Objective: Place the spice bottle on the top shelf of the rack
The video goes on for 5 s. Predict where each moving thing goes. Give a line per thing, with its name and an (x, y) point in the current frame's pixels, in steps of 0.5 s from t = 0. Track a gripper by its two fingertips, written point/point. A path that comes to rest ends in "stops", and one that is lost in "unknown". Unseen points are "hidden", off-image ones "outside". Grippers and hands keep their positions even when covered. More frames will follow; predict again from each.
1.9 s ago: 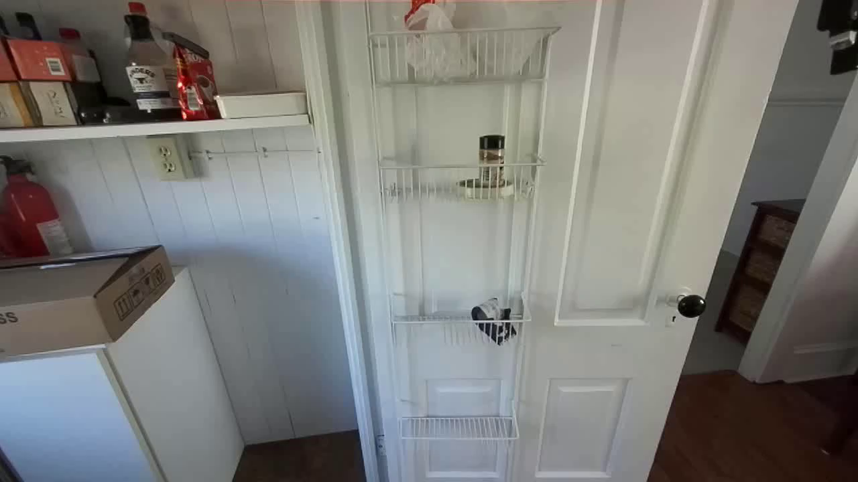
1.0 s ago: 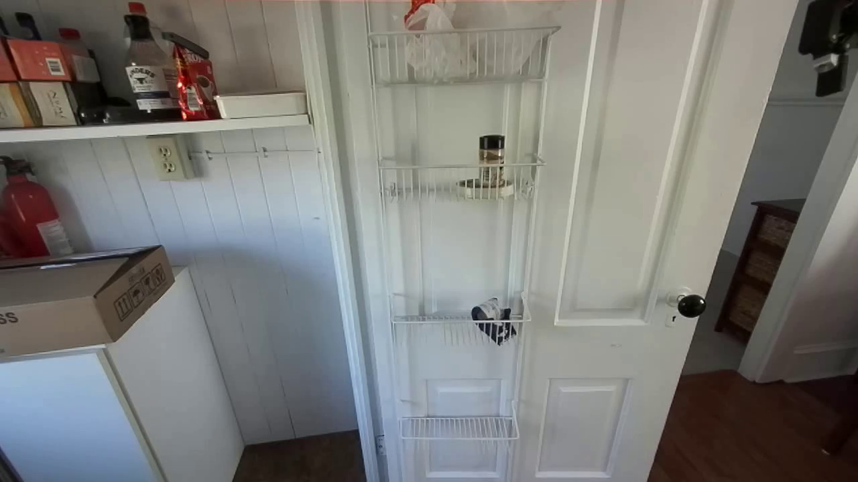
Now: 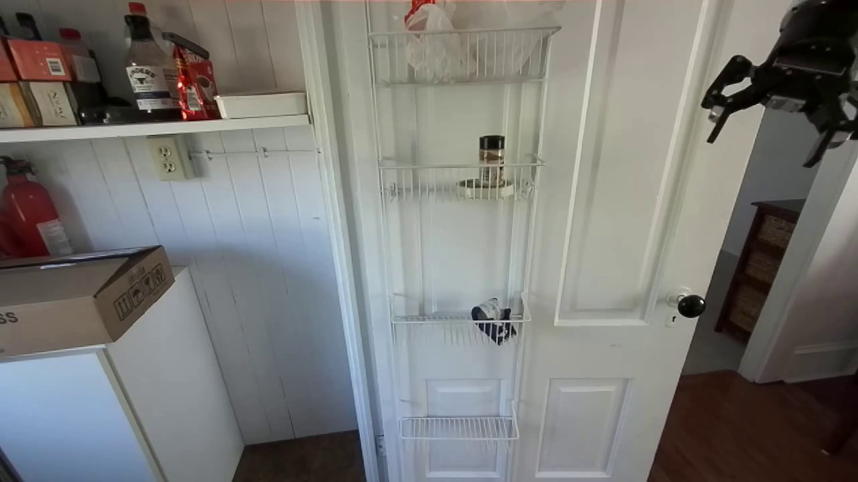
gripper: (807, 164)/(716, 143) (768, 180)/(685, 156) (754, 184)/(673, 160) (675, 174)/(619, 151) (624, 164)/(586, 150) (617, 166)/(582, 153) (571, 163)/(549, 156) (547, 139)/(534, 132) (545, 142)/(533, 135) (529, 147)/(522, 143) (517, 138)/(515, 134)

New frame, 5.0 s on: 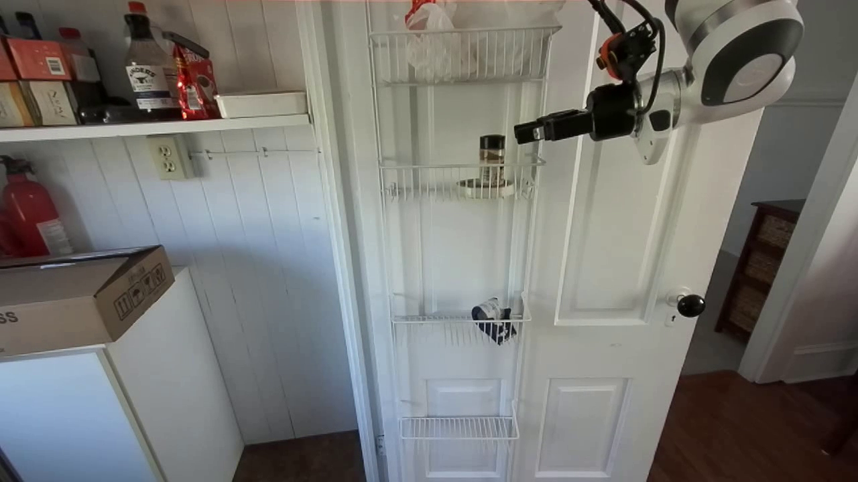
spice bottle with black cap: (492, 162) (492, 162) (492, 162) (492, 162) (492, 162) (493, 161) (501, 153) (512, 139) (530, 127) (552, 126) (578, 122)
gripper: (517, 138)/(515, 134) (508, 145)/(508, 136) (497, 149)/(500, 138) (488, 147)/(493, 138) (486, 148)/(491, 140) (486, 148)/(490, 141) (495, 140)/(496, 135) (512, 121)/(509, 119) (532, 104)/(526, 105) (556, 105)/(545, 105) (583, 102)/(568, 104)

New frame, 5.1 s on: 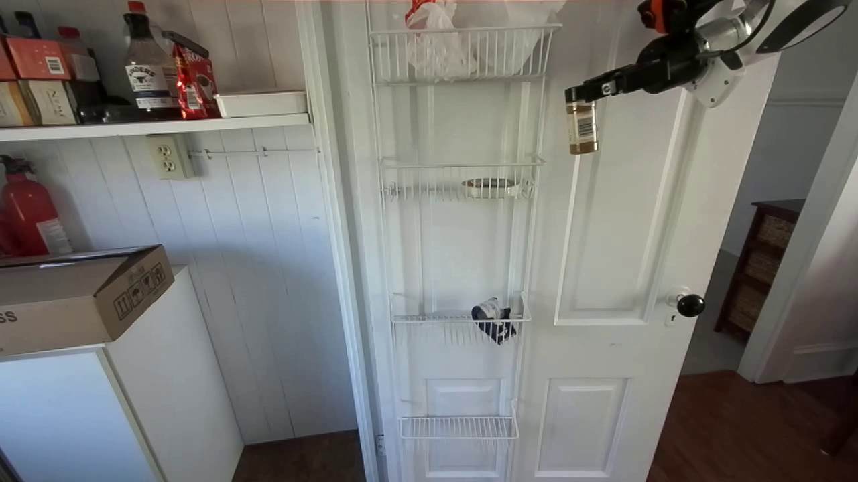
spice bottle with black cap: (582, 120) (595, 93) (602, 65) (607, 36) (606, 9) (587, 2) (564, 2) (545, 4) (530, 5) (524, 15) (525, 31)
gripper: (587, 98)/(571, 100) (608, 55)/(588, 61) (606, 59)/(586, 64) (619, 12)/(597, 20) outside outside outside outside outside outside (532, 0)/outside

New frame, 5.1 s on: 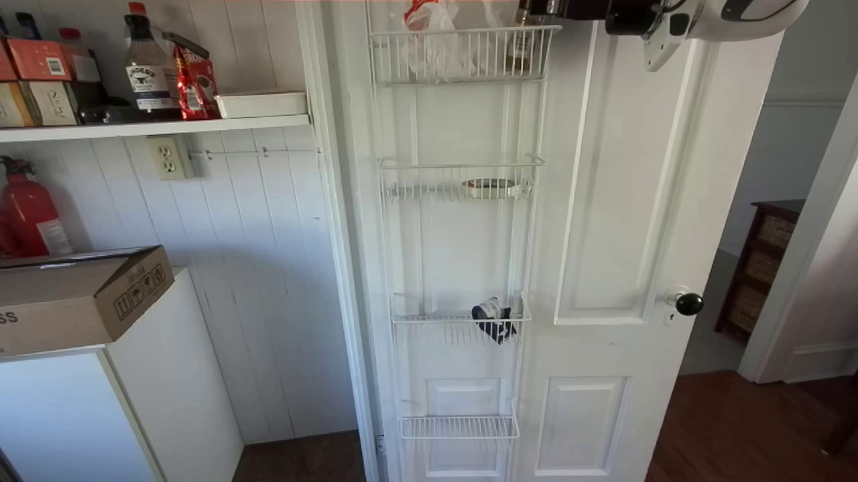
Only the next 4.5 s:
gripper: (531, 7)/(528, 6) (535, 12)/(528, 11) (542, 1)/(530, 6) outside outside outside outside outside outside outside

